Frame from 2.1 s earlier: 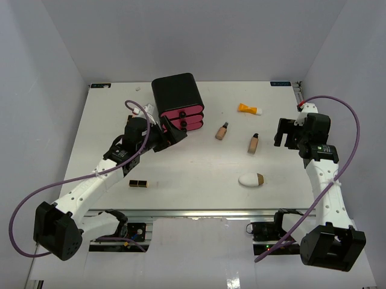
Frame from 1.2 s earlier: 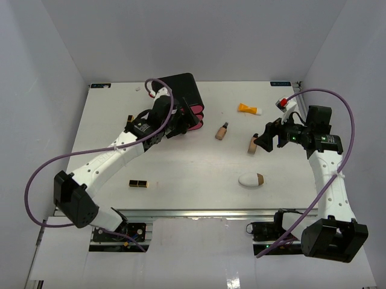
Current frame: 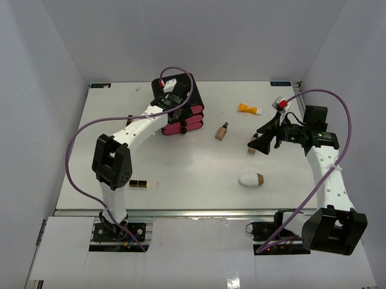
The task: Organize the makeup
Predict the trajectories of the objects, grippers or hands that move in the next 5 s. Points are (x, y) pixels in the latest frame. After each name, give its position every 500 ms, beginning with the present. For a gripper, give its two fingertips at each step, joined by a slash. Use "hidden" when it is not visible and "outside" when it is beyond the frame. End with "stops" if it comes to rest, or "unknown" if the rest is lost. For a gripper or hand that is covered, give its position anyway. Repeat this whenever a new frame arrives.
pink drawer with black knob: (180, 104) (180, 108) (183, 118) (184, 123) stops
white oval bottle with brown cap: (251, 180) (251, 180) (251, 180) (251, 180) (251, 180) (251, 180) (251, 180) (251, 180) (250, 179) (249, 178) (248, 171)
robot's left gripper: (176, 119)/(187, 115) (179, 118)/(186, 116) (183, 138)/(190, 136) (180, 142)/(198, 135) (182, 138)/(200, 133) (167, 146)/(185, 141) (154, 160)/(171, 152) (154, 162)/(170, 153) (157, 161)/(174, 153) (173, 157)/(187, 150) (194, 158)/(206, 152)
robot's right gripper: (248, 143)/(257, 131) (248, 143)/(257, 130) (248, 143)/(257, 131) (248, 145)/(257, 132) (251, 161)/(255, 144) (251, 190)/(248, 170) (254, 193)/(253, 175) (251, 190)/(251, 172) (250, 189)/(251, 172) (249, 185)/(251, 171) (242, 173)/(244, 160)

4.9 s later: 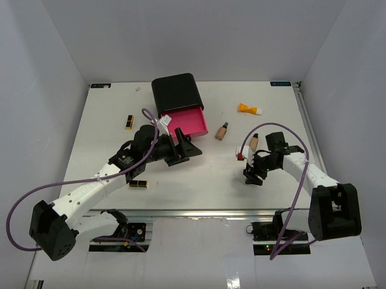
white oval bottle with brown cap: (250, 175) (240, 159) (233, 146) (231, 145) (230, 146) (189, 121) (184, 115) (185, 119) (188, 129) (189, 133) (189, 133)
robot's left gripper: (189, 158)/(201, 152) (208, 152)/(219, 147) (222, 148)/(230, 145) (229, 149)/(233, 147) (226, 149)/(229, 148) (188, 123)/(192, 121) (184, 116)/(189, 114) (184, 120)/(190, 117) (178, 123)/(192, 117) (161, 127)/(177, 123) (151, 148)/(166, 141)
robot's right gripper: (245, 182)/(247, 170) (233, 154)/(236, 140) (229, 155)/(231, 141) (228, 154)/(231, 140) (227, 156)/(231, 137) (231, 155)/(237, 134) (234, 156)/(241, 137) (235, 157)/(242, 138) (237, 152)/(245, 136) (240, 119)/(252, 110) (243, 111)/(254, 101)

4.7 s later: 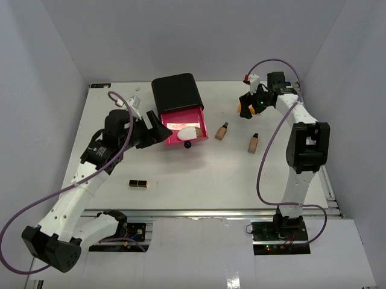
orange tube with white cap: (250, 110) (250, 110) (250, 110) (249, 111) (247, 112) (245, 114) (209, 114) (190, 119) (186, 122) stops
robot's left gripper: (155, 137)/(171, 132) (150, 149)/(165, 141) (150, 150)/(165, 141) (150, 151)/(164, 142) (151, 151)/(165, 142) (153, 153)/(167, 144) (155, 155)/(168, 147) (153, 164)/(166, 156) (154, 167)/(166, 159) (154, 167)/(166, 159) (154, 160)/(168, 152)
robot's right gripper: (241, 115)/(253, 107) (243, 109)/(255, 98) (243, 112)/(254, 102) (240, 117)/(249, 108) (243, 115)/(246, 112) (242, 120)/(244, 118) (207, 112)/(208, 109) (185, 120)/(185, 117) (182, 123)/(182, 118) (181, 124)/(182, 116) (183, 127)/(183, 119)

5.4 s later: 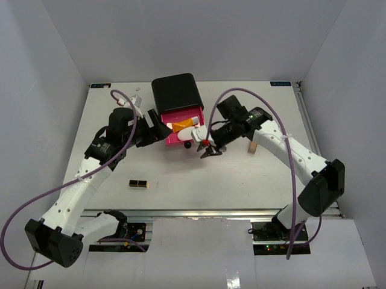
pink drawer with black knob: (185, 128) (185, 128) (185, 128) (184, 128) (183, 127) (181, 118) (179, 104) stops
white oval bottle with brown cap: (189, 133) (189, 133) (189, 133) (189, 133) (188, 132) (185, 122) hidden hidden hidden hidden hidden
orange tube with white cap: (185, 124) (185, 124) (185, 124) (185, 124) (184, 124) (181, 114) hidden hidden hidden hidden hidden
robot's left gripper: (154, 136)/(171, 130) (149, 109)/(166, 103) (150, 105)/(165, 99) (156, 106)/(170, 101) (156, 107)/(170, 102) (156, 107)/(169, 102) (156, 107)/(169, 102) (157, 107)/(169, 102) (155, 92)/(170, 86) (159, 103)/(175, 99) (177, 123)/(187, 121)
robot's right gripper: (200, 158)/(197, 151) (201, 164)/(201, 163) (196, 160)/(195, 159) (193, 157)/(192, 155) (193, 150)/(192, 148) (188, 139)/(188, 137) (185, 122)/(185, 118) (186, 118)/(186, 112) (206, 105)/(214, 90) (227, 123)/(234, 110) (231, 126)/(238, 114)

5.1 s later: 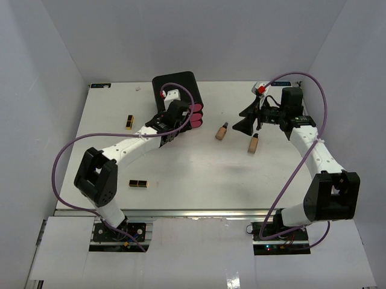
pink drawer with black knob: (180, 112) (180, 111) (180, 111) (180, 111) (180, 111) (180, 111) (180, 113) (183, 124) (184, 128) stops
robot's left gripper: (177, 124)/(187, 122) (180, 120)/(190, 119) (180, 119)/(188, 118) (180, 121)/(189, 119) (177, 122)/(187, 120) (178, 119)/(186, 118) (179, 123)/(186, 122) (182, 140)/(189, 139) (180, 138)/(199, 135) (178, 122)/(180, 122) (182, 116)/(184, 115)
robot's right gripper: (232, 126)/(239, 114) (234, 127)/(241, 115) (236, 126)/(243, 115) (236, 124)/(243, 113) (237, 122)/(245, 111) (241, 120)/(249, 110) (242, 119)/(251, 108) (242, 122)/(251, 111) (238, 129)/(243, 117) (233, 132)/(236, 119) (233, 134)/(236, 121)

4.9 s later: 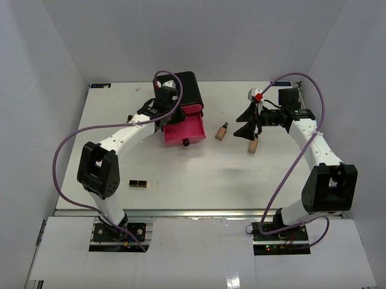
tan foundation bottle with black cap: (253, 144) (253, 144) (253, 144) (253, 144) (254, 144) (253, 139) (227, 119) (178, 117) (177, 131) stops
robot's left gripper: (182, 117)/(184, 117) (181, 115)/(185, 114) (169, 114)/(186, 111) (150, 147)/(166, 141) (147, 155)/(162, 146) (147, 155)/(162, 146) (148, 154)/(162, 145) (146, 154)/(161, 145) (143, 158)/(158, 148) stops
robot's right gripper: (233, 133)/(236, 120) (234, 134)/(237, 121) (236, 132)/(245, 123) (245, 138)/(263, 140) (247, 146)/(259, 148) (251, 147)/(258, 148) (230, 127)/(234, 121) (182, 123)/(182, 115) (182, 135)/(181, 127) (184, 136)/(182, 125) (197, 114)/(207, 100)

